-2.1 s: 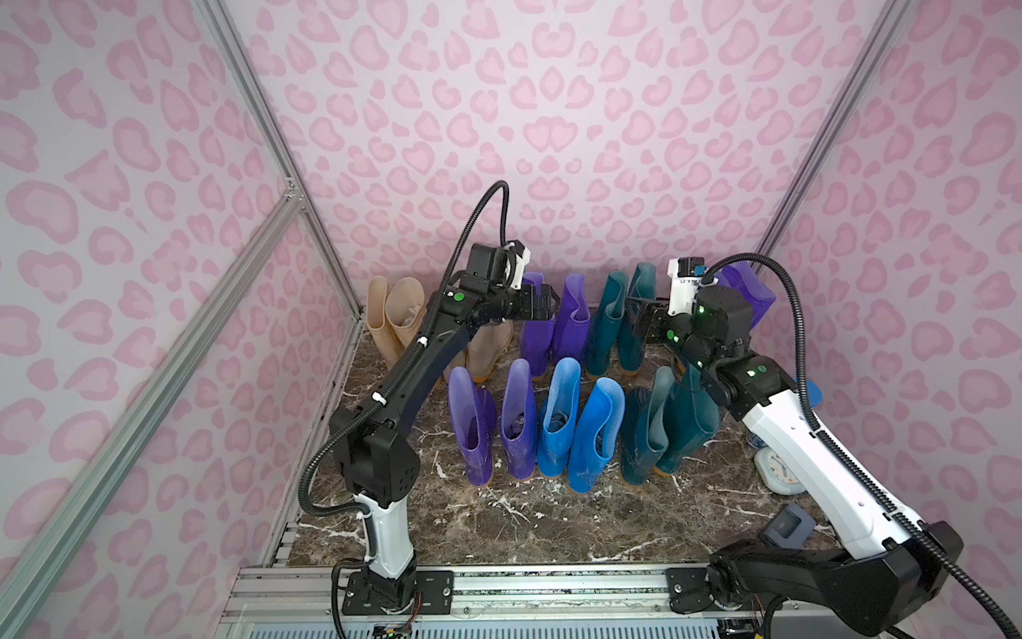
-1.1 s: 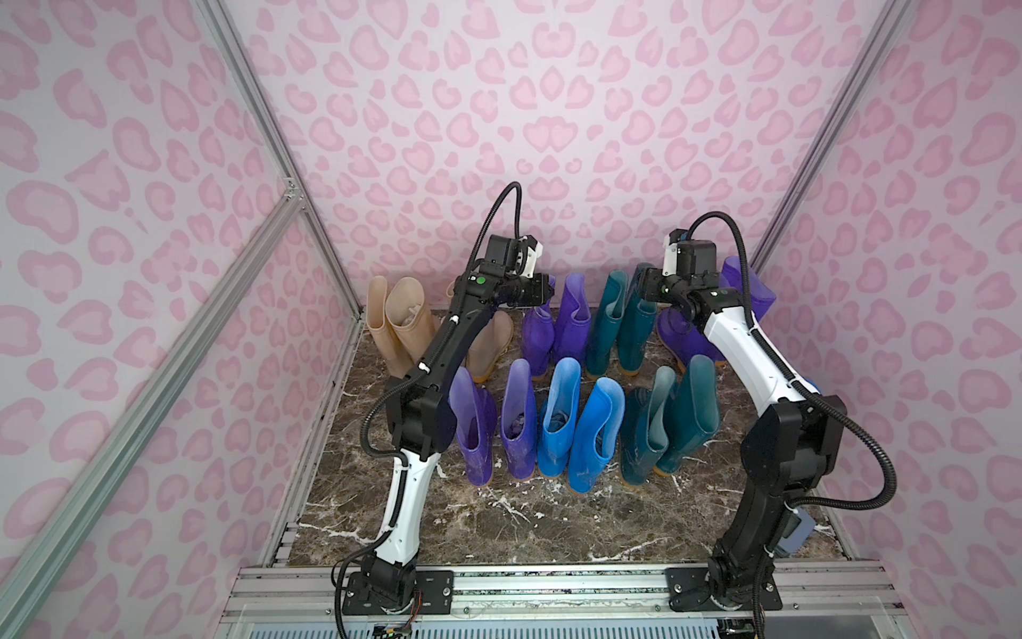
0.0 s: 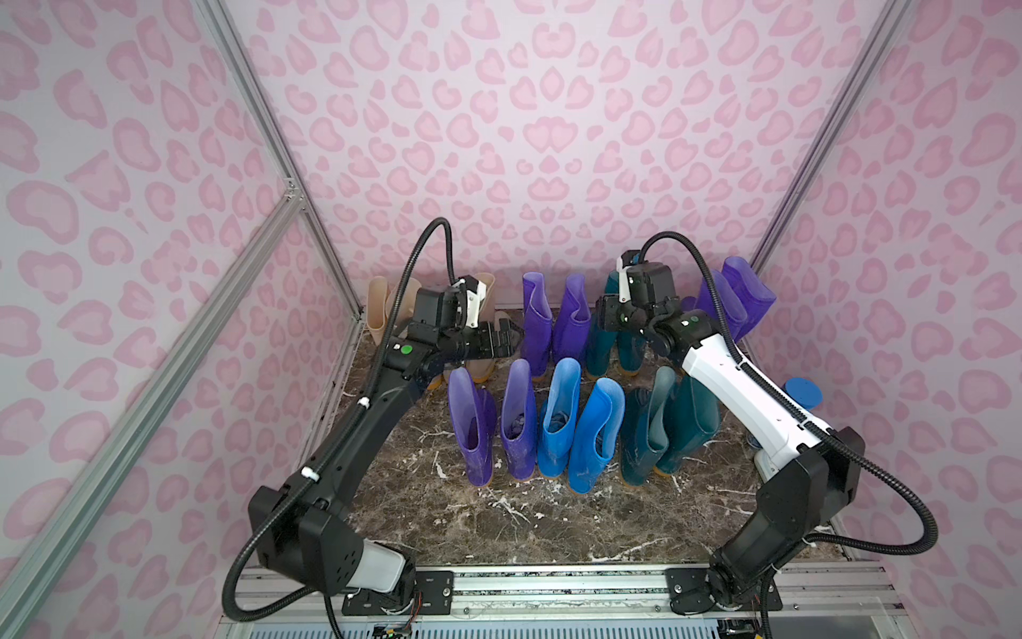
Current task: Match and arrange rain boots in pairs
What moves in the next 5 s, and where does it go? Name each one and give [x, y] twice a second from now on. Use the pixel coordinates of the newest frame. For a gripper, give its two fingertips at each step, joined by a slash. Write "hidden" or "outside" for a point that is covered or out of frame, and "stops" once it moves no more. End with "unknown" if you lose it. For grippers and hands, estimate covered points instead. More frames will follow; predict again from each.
robot's left gripper: [488, 336]/[524, 333] [481, 346]/[517, 344] [481, 346]/[517, 344] [477, 337]/[515, 336] [446, 365]/[490, 368] [490, 366]/[533, 383] [446, 356]/[491, 359] stops
robot's right gripper: [597, 304]/[623, 303] [604, 318]/[619, 318] [631, 309]/[633, 309] [629, 276]/[656, 276] [674, 319]/[710, 323] [666, 352]/[699, 354] [644, 374]/[669, 375] [646, 373]/[648, 372] [673, 347]/[707, 350] [697, 361]/[699, 361] [694, 370]/[695, 370]

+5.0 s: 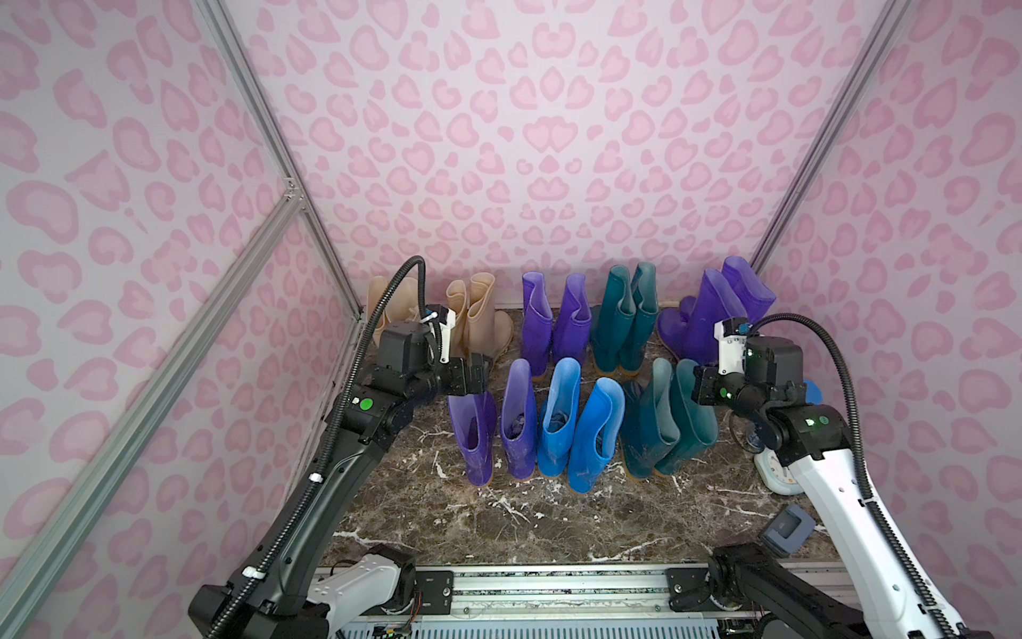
violet rain boot: [704, 319] [704, 319] [704, 319] [704, 319] [704, 319] [701, 319] [698, 319] [689, 321] [675, 323] stops
violet rain boot: [733, 305] [733, 305] [733, 305] [733, 305] [733, 305] [730, 305] [724, 306] [715, 310] [703, 318] stops
robot's left gripper: [449, 359]/[492, 361] [452, 359]/[493, 361] [451, 357]/[493, 359] [453, 358]/[494, 360] [456, 360]/[496, 362] [459, 363]/[499, 363] [458, 363]/[497, 363] [456, 362]/[495, 362] [455, 361]/[494, 361] [442, 355]/[484, 355] [467, 376]/[491, 378]
robot's right gripper: [694, 370]/[695, 370] [699, 370]/[700, 370] [693, 371]/[694, 371] [688, 365]/[715, 366] [737, 291]/[783, 300] [721, 275]/[759, 275] [729, 289]/[740, 289] [703, 275]/[706, 275] [677, 278]/[689, 280] [682, 259]/[705, 262] [641, 297]/[666, 297]

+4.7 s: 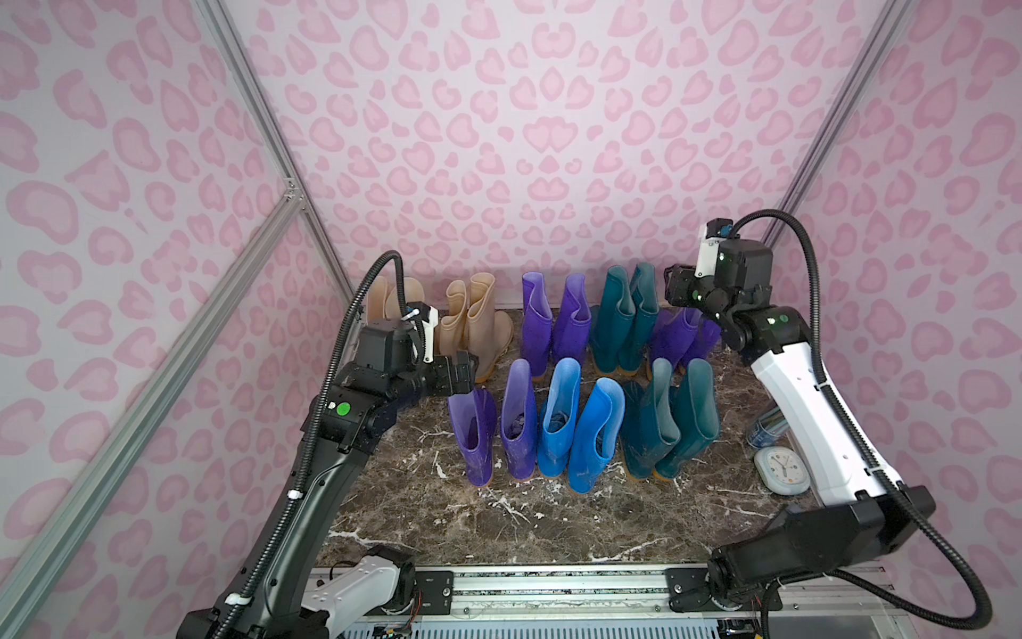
robot's left gripper: [434, 361]/[478, 360] [483, 378]/[484, 379] [484, 378]/[486, 378] [464, 367]/[495, 371] [438, 364]/[483, 368] [429, 364]/[473, 366] [432, 365]/[476, 367] [436, 363]/[479, 366] [435, 360]/[478, 363] [378, 355]/[431, 351] [359, 382]/[408, 374]
robot's right gripper: [666, 271]/[690, 273] [655, 295]/[680, 295] [658, 298]/[684, 298] [637, 315]/[664, 313] [585, 388]/[613, 382] [605, 375]/[607, 374] [594, 378]/[596, 377] [615, 370]/[618, 369] [601, 363]/[629, 349] [714, 341]/[774, 356] [784, 367]/[833, 397]

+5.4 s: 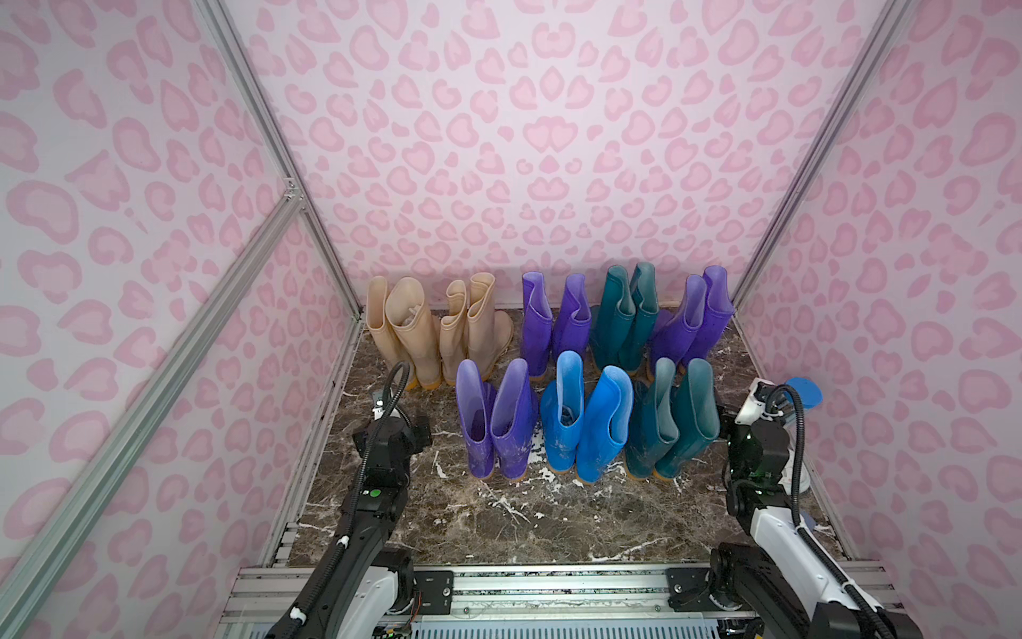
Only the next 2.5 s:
robot's left gripper: [372, 421]/[416, 412] [388, 414]/[429, 409] [399, 396]/[438, 394] stops
robot's right gripper: [713, 389]/[759, 402] [690, 401]/[732, 409] [686, 392]/[728, 399] [690, 388]/[732, 399] stops

